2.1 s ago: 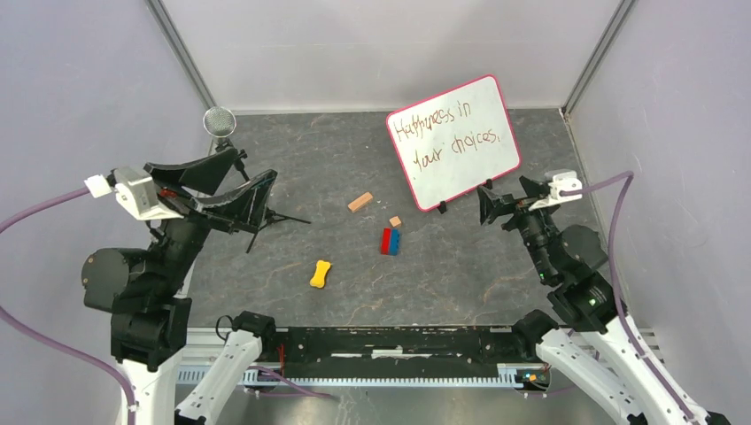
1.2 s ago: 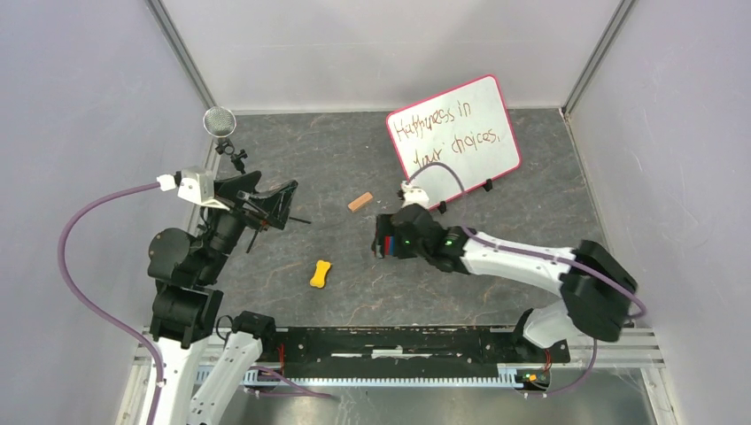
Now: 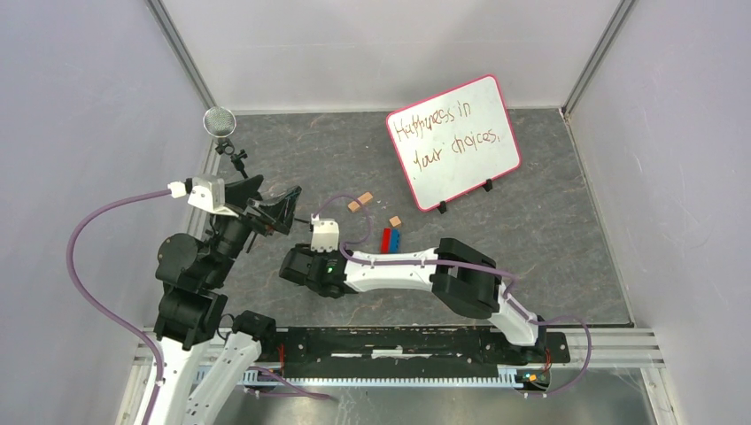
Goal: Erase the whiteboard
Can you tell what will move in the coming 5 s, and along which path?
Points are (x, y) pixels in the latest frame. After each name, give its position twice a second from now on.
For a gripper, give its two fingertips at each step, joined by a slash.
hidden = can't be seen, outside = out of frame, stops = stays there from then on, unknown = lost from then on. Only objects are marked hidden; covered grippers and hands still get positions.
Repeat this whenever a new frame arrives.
yellow bone-shaped eraser: hidden hidden hidden hidden (449, 148) (426, 129) (402, 124) (399, 127) (400, 127) stops
robot's left gripper: (265, 174)/(298, 184) (266, 176)/(298, 186) (268, 178)/(300, 187) (311, 179)/(337, 193) (383, 187)/(407, 197) (371, 135)/(393, 134) (384, 136)/(393, 136) (389, 132)/(393, 132) stops
robot's right gripper: (302, 272)/(329, 271) (309, 271)/(327, 270) (323, 267)/(333, 266) (392, 222)/(402, 220) (445, 146)/(455, 146) (422, 128)/(429, 125) (399, 122)/(405, 118) (395, 127)/(407, 119) (397, 126)/(406, 121) (393, 128)/(401, 123) (407, 127)/(415, 124)

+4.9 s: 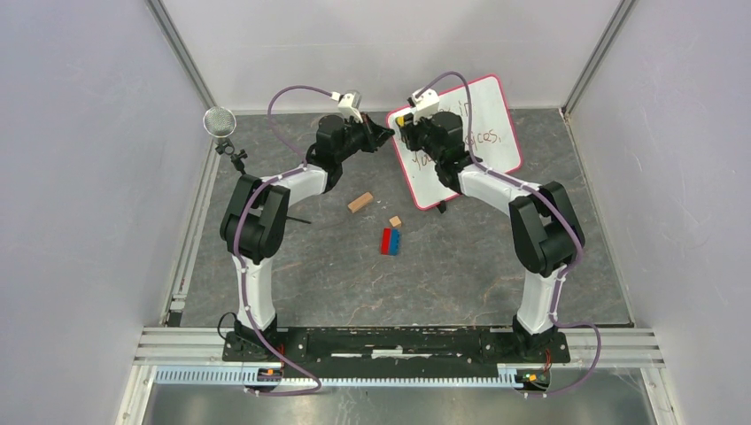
yellow bone-shaped eraser: (402, 129) (416, 126) (411, 120) hidden hidden (441, 121) (404, 133) (413, 143) (401, 153) (424, 151) (440, 148)
robot's right gripper: (403, 127)/(410, 124) (417, 125)/(425, 123) (398, 121)/(406, 117) (437, 113)/(445, 110) (396, 127)/(404, 122) (436, 123)/(444, 120) (400, 135)/(407, 131) (415, 144)/(423, 140) (399, 154)/(406, 149) (429, 148)/(437, 145) (445, 146)/(453, 145)

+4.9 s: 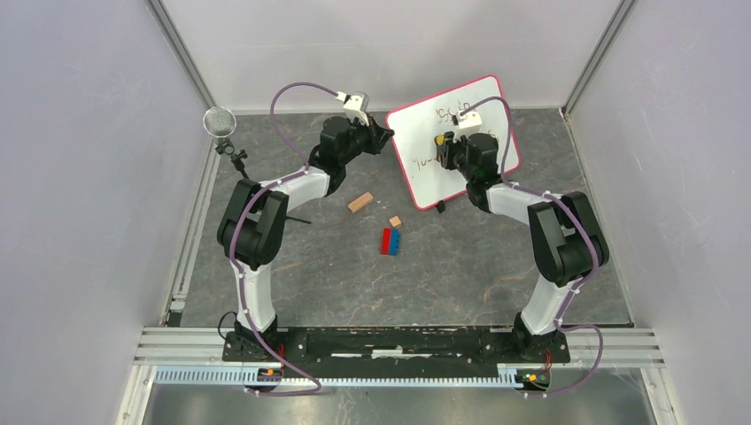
yellow bone-shaped eraser: (440, 148) hidden (426, 166) (433, 169) (405, 172) (432, 180) (429, 154) (426, 142) (425, 143) (427, 142) (458, 143)
robot's left gripper: (394, 132)/(394, 132) (393, 132)/(393, 132) (393, 132)/(393, 132) (394, 132)/(394, 132) (394, 132)/(394, 132) (395, 132)/(395, 132) (400, 139)/(408, 142) (403, 150)/(413, 152) (404, 156)/(412, 157) stops
robot's right gripper: (440, 147)/(448, 145) (432, 148)/(440, 146) (415, 160)/(422, 157) (429, 168)/(437, 166) (401, 171)/(408, 168) (432, 180)/(439, 178) (429, 136)/(437, 135) (422, 142)/(430, 140) (421, 142)/(429, 141) (422, 142)/(429, 140) (455, 141)/(463, 141)

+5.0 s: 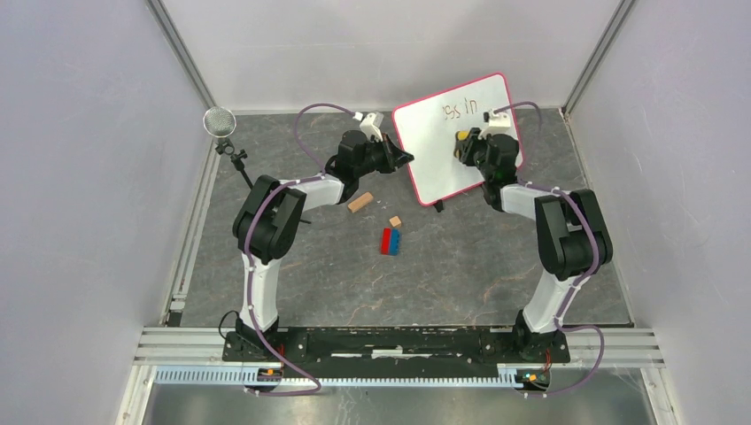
yellow bone-shaped eraser: (461, 143) (473, 144) (427, 133) (465, 132) (477, 131) (487, 136) (497, 141) (468, 127) (493, 131) (488, 121) (476, 111)
robot's right gripper: (458, 142)/(466, 142) (469, 143)/(476, 144) (424, 131)/(432, 130) (471, 129)/(478, 130) (474, 130)/(481, 131) (452, 127)/(460, 127) (495, 139)/(502, 141) (468, 128)/(475, 129) (489, 124)/(496, 127) (490, 122)/(496, 125) (468, 105)/(474, 106)

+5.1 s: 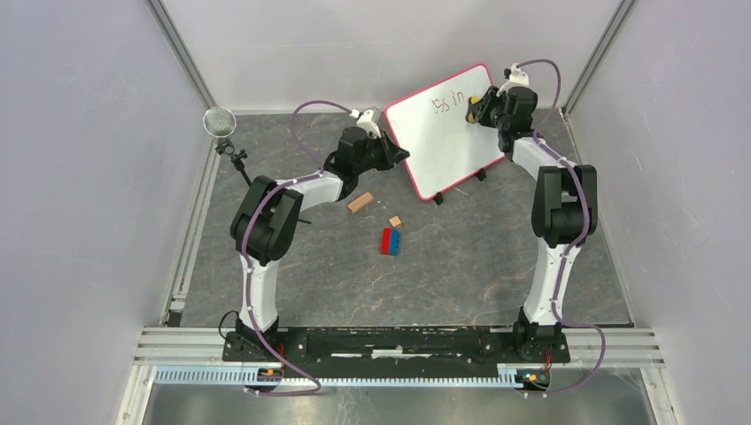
yellow bone-shaped eraser: (473, 109) (456, 104) (432, 112) (454, 92) (460, 89) (427, 106) (466, 100) (464, 99) (413, 125) (450, 138) (462, 150)
robot's right gripper: (472, 107)/(478, 108) (459, 101)/(467, 100) (422, 116)/(429, 112) (452, 90)/(460, 88) (456, 87)/(463, 85) (423, 106)/(430, 101) (463, 98)/(470, 97) (462, 98)/(470, 97) (402, 126)/(409, 122) (455, 138)/(462, 138) (452, 146)/(459, 146)

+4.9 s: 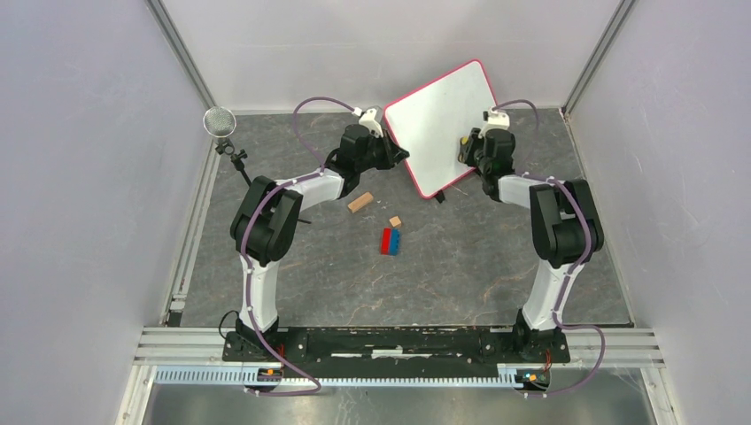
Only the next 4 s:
yellow bone-shaped eraser: (464, 149) (448, 155) (449, 159) (453, 168) (466, 207) (451, 247) (448, 260) stops
robot's left gripper: (406, 154)/(406, 154) (404, 154)/(404, 154) (404, 154)/(404, 154) (399, 159)/(399, 159) (385, 167)/(394, 167) (365, 185)/(378, 185) (327, 210)/(339, 213) (265, 201)/(285, 208) (216, 203)/(246, 215)
robot's right gripper: (460, 147)/(467, 148) (415, 152)/(422, 151) (446, 156)/(452, 158) (454, 159)/(461, 159) (457, 224)/(465, 223) (446, 251)/(454, 249) (439, 257)/(467, 244) (464, 213)/(500, 197) (555, 202)/(602, 185)

